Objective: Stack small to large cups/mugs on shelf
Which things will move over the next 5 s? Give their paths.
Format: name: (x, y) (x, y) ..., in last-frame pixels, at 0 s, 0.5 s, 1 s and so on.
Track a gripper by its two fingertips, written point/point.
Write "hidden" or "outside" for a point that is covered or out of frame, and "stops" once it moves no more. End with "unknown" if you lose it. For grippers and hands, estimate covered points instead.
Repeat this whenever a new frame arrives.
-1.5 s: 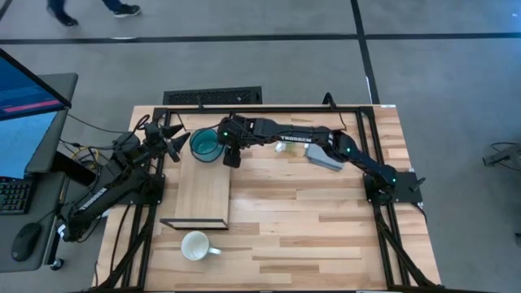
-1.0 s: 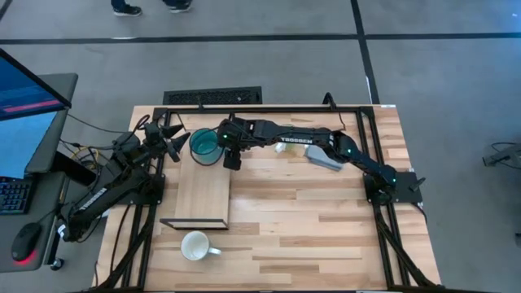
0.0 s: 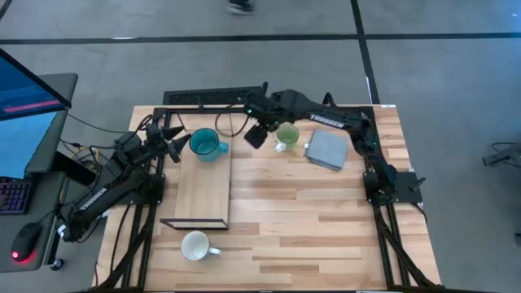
robot's right gripper: (258, 133)/(266, 125) (273, 133)/(284, 128) (267, 145)/(278, 142) (270, 160)/(282, 159) (281, 146)/(293, 145) (307, 141)/(319, 137) (291, 156)/(299, 155) (260, 154)/(267, 154) (259, 150)/(266, 152) (262, 151)/(270, 153) (274, 144)/(281, 148)

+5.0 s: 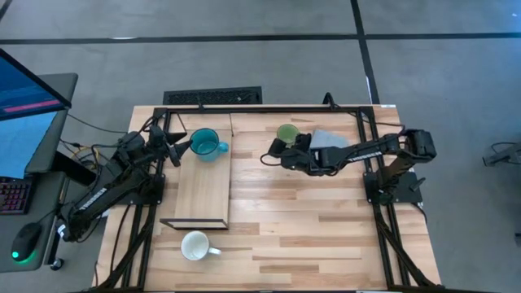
robot's right gripper: (274, 144)/(281, 148) (275, 145)/(283, 148) (273, 149)/(281, 152) (268, 155)/(273, 157) (266, 151)/(272, 154) (267, 146)/(272, 147) (276, 153)/(280, 155) (288, 144)/(293, 145) (295, 136)/(300, 138) (297, 134)/(301, 136) (295, 133)/(297, 134)

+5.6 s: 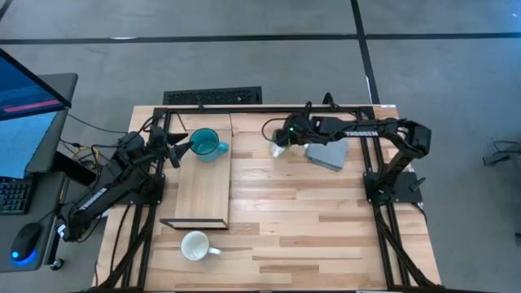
white mug with green interior: (281, 142) (274, 149) (278, 169) (281, 188) (282, 200) stops
robot's right gripper: (290, 137)/(290, 137) (279, 137)/(279, 137) (277, 157)/(277, 157) (276, 177)/(276, 177) (275, 193)/(275, 192) (274, 193)/(272, 188) (274, 189)/(271, 182) (269, 181)/(268, 173) (293, 180)/(293, 172) (300, 188)/(300, 180) (294, 208)/(295, 201)

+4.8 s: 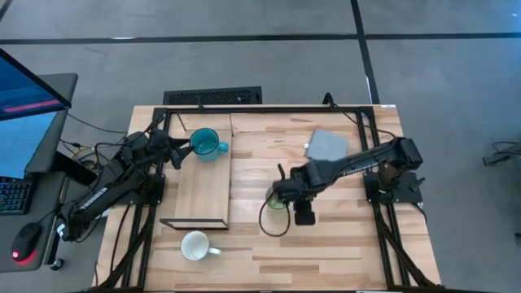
white mug with green interior: (278, 198) (278, 198) (278, 198) (278, 198) (278, 198) (278, 198) (278, 198) (278, 198) (278, 197) (274, 191) (267, 180)
robot's right gripper: (298, 206)/(297, 199) (294, 205)/(295, 198) (295, 206)/(296, 199) (294, 205)/(294, 198) (291, 204)/(292, 198) (291, 204)/(291, 198) (291, 204)/(291, 198) (291, 204)/(291, 198) (292, 203)/(292, 198) (290, 202)/(291, 199) (283, 191)/(283, 188)

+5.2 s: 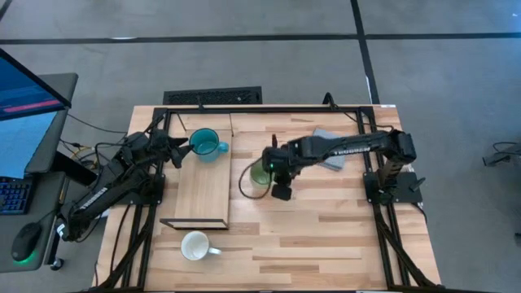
white mug with green interior: (265, 175) (255, 156) (246, 151) (226, 165) (221, 173) (217, 175) stops
robot's left gripper: (187, 140)/(193, 146) (188, 136)/(193, 143) (186, 129)/(191, 138) (177, 130)/(182, 139) stops
robot's right gripper: (277, 181)/(277, 178) (264, 158)/(264, 155) (255, 160)/(255, 157) (239, 169)/(239, 166) (232, 178)/(232, 175) (232, 179)/(232, 176) (228, 178)/(228, 175) (228, 175)/(228, 172) (230, 178)/(230, 175) stops

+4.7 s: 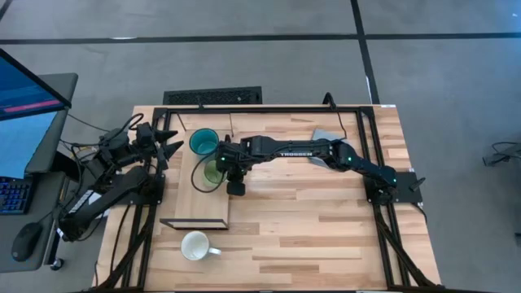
white mug with green interior: (217, 174) (214, 173) (215, 173) (214, 173) (207, 173) stops
robot's right gripper: (229, 180)/(229, 176) (227, 178)/(227, 174) (228, 177)/(228, 173) (227, 177)/(227, 173) (227, 177)/(227, 171) (226, 178)/(227, 170) (240, 179)/(240, 171) (242, 164)/(243, 155) (253, 129)/(256, 119) (285, 131)/(290, 121) (287, 166)/(289, 158)

